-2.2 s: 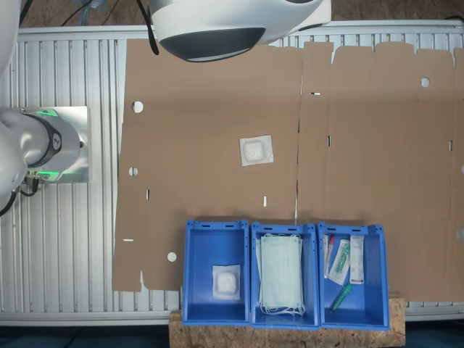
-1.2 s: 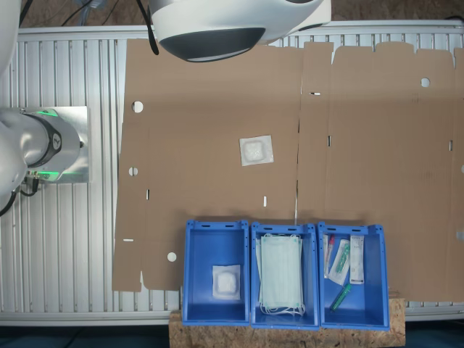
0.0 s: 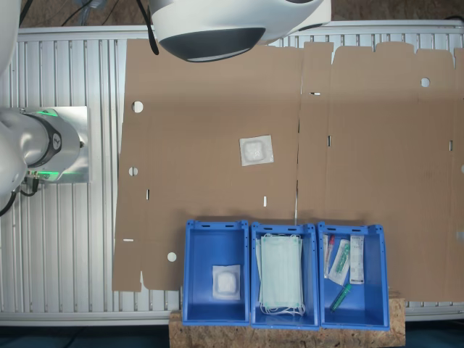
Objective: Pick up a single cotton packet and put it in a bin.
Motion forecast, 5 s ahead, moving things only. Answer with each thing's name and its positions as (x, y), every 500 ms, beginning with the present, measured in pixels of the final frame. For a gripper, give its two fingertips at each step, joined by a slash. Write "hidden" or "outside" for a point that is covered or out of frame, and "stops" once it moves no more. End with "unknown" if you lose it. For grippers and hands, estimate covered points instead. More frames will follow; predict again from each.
gripper: (266, 32)/(221, 38) (266, 32)/(221, 38) (264, 34)/(219, 40) (265, 63)/(224, 73) (276, 93)/(239, 104) (288, 118)/(254, 130) (278, 136)/(247, 148) (272, 149)/(243, 160) (266, 150)/(238, 161) (265, 143)/(237, 155) (272, 144)/(245, 156)

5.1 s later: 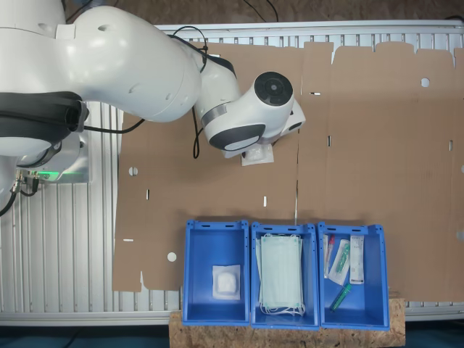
white square cotton packet: (257, 150) (257, 150) (257, 150) (257, 151) (257, 151) (258, 151) (261, 150) (264, 147) (268, 144) (266, 162) (262, 194)
gripper: (273, 145)/(245, 156) (273, 149)/(246, 160) (273, 150)/(245, 160) (273, 149)/(245, 159) (273, 147)/(245, 158) (273, 147)/(245, 158) (264, 150)/(256, 153) (263, 150)/(258, 152) (269, 144)/(263, 146) (274, 144)/(268, 146) (266, 190)/(260, 191)

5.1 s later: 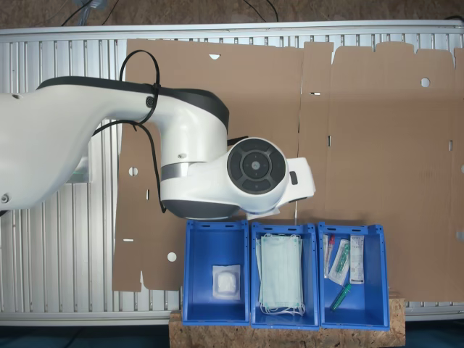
white square cotton packet: (261, 201) hidden hidden hidden hidden hidden (215, 245) stops
gripper: (262, 200)/(255, 202) (239, 245)/(232, 246) (225, 268)/(218, 269) (224, 276)/(218, 277) (224, 276)/(217, 278) (223, 277)/(216, 279) (228, 276)/(210, 281) (237, 274)/(201, 284) stops

